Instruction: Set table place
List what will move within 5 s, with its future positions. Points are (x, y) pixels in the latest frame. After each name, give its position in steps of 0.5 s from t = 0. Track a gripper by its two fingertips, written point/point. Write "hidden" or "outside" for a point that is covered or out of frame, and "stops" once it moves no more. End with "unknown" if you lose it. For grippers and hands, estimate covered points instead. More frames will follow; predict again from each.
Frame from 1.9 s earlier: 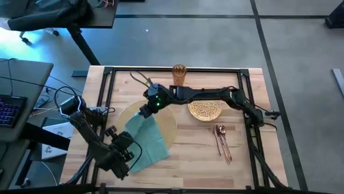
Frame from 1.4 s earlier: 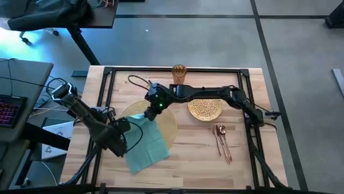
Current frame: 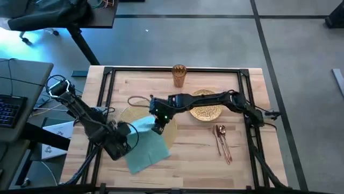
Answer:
teal cloth napkin: (142, 144) (143, 147) (143, 149) (144, 148) (145, 148) (145, 148) (145, 148) (145, 148) (145, 148) (146, 148) (152, 145)
left gripper: (120, 133)/(121, 135) (127, 148)/(128, 150) (126, 150)/(127, 153) (131, 160)/(132, 162) (128, 161)/(135, 169) (118, 162)/(126, 173) (118, 141)/(123, 153) (122, 141)/(126, 151) (125, 141)/(129, 149) (128, 142)/(131, 147) (130, 139)/(132, 143)
right gripper: (154, 127)/(156, 128) (160, 140)/(162, 142) (161, 149)/(163, 151) (162, 151)/(164, 153) (164, 150)/(166, 161) (171, 143)/(174, 155) (160, 119)/(163, 129) (159, 121)/(162, 129) (159, 122)/(161, 129) (160, 124)/(161, 127) (162, 121)/(163, 124)

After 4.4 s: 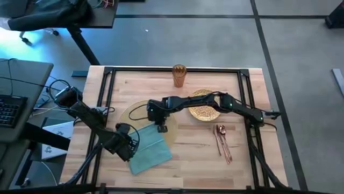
teal cloth napkin: (145, 148) (151, 146) (157, 144) (161, 139) (157, 128) (158, 129) (159, 131) (158, 132) (157, 131) stops
round woven placemat: (146, 128) (150, 127) (154, 126) (156, 125) (156, 124) (156, 124) (156, 124) (156, 124) (156, 124) (158, 122) (159, 122)
left gripper: (127, 142)/(131, 148) (129, 140)/(132, 143) (131, 138)/(133, 140) (134, 135)/(136, 138) (132, 127)/(134, 129) (140, 132)/(142, 135) (144, 133)/(145, 135) (139, 130)/(140, 133) (135, 128)/(137, 131) (135, 126)/(137, 129) (140, 131)/(142, 133)
right gripper: (159, 124)/(160, 128) (161, 122)/(163, 125) (164, 120)/(165, 122) (167, 116)/(169, 118) (167, 106)/(168, 108) (169, 108)/(171, 110) (170, 116)/(172, 118) (166, 120)/(168, 123) (165, 119)/(166, 121) (166, 111)/(167, 113) (170, 114)/(171, 116)

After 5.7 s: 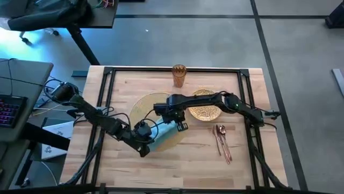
left gripper: (150, 140)/(152, 142) (152, 143)/(154, 145) (149, 144)/(150, 147) (142, 133)/(146, 140) (141, 128)/(146, 135) (144, 127)/(148, 132) (147, 124)/(150, 128) (151, 119)/(154, 123) (155, 114)/(157, 118) (159, 111)/(161, 116) (161, 112)/(163, 116)
right gripper: (176, 122)/(178, 124) (178, 125)/(180, 127) (176, 128)/(177, 130) (176, 114)/(177, 120) (175, 109)/(176, 116) (173, 111)/(175, 116) (172, 112)/(174, 115) (171, 112)/(173, 115) stops

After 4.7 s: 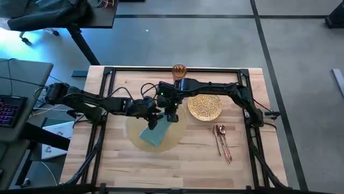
teal cloth napkin: (157, 128) (158, 127) (158, 127) (159, 124) (160, 121) (150, 93) (141, 109) (146, 90) (142, 118) (146, 125) (160, 103)
left gripper: (161, 111)/(163, 116) (162, 112)/(163, 116) (162, 113)/(164, 116) (159, 112)/(162, 117) (156, 112)/(159, 117) (135, 99)/(136, 103) (118, 84)/(118, 87) (118, 82)/(118, 85) (118, 86)/(118, 89) (121, 93)/(121, 96) (133, 107)/(134, 110)
right gripper: (169, 113)/(170, 115) (169, 111)/(171, 115) (176, 108)/(178, 117) (171, 109)/(174, 114) (167, 109)/(169, 112) (159, 90)/(161, 92) (150, 99)/(153, 101) (148, 86)/(150, 88) (144, 108)/(147, 110) (148, 118)/(150, 120) (161, 107)/(163, 109)

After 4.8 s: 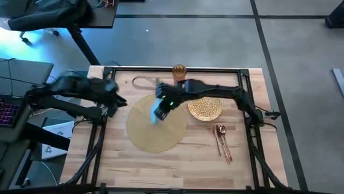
teal cloth napkin: (156, 109) (166, 94) (170, 101) (167, 101) (155, 104) (143, 107) (141, 119) (139, 131) (138, 138) (137, 138) (120, 136)
round woven placemat: (156, 123) (156, 123) (171, 136) (182, 147) stops
left gripper: (126, 101)/(127, 105) (144, 116)/(145, 119) (158, 134)/(159, 137) (161, 148)/(162, 150) (146, 142)/(147, 145) (132, 137)/(132, 140) (132, 136)/(132, 139) (132, 135)/(132, 138) (134, 136)/(133, 142) (137, 139)/(136, 143) (128, 140)/(128, 143)
right gripper: (157, 114)/(159, 116) (166, 96)/(168, 99) (168, 99)/(170, 102) (168, 103)/(170, 105) (161, 108)/(163, 111) (154, 114)/(155, 117) (151, 121)/(153, 128) (149, 128)/(151, 139) (164, 124)/(165, 141) (195, 119)/(192, 138) (216, 117)/(209, 137)

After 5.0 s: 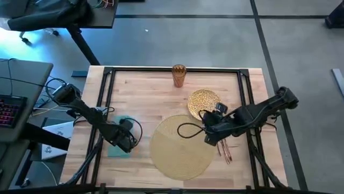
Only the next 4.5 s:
round woven placemat: (182, 147) (182, 147) (182, 147) (182, 147) (182, 147) (182, 147) (182, 148) (179, 153) stops
gold patterned plate: (205, 105) (205, 105) (205, 105) (205, 105) (205, 105) (203, 106) (201, 110) (197, 118) (185, 145) (178, 157)
left gripper: (128, 140)/(128, 143) (131, 139)/(131, 142) (133, 137)/(132, 141) (136, 133)/(133, 138) (139, 130)/(136, 137) (144, 127)/(141, 132) (145, 127)/(142, 132) (143, 128)/(141, 133) (140, 130)/(138, 134) (137, 133)/(134, 137)
right gripper: (216, 117)/(209, 137) (212, 113)/(203, 133) (210, 103)/(201, 117) (219, 91)/(214, 98) (218, 95)/(214, 99) (215, 99)/(212, 102) (213, 103)/(211, 105) (211, 108)/(209, 110) (198, 131)/(195, 133) (190, 144)/(188, 146)

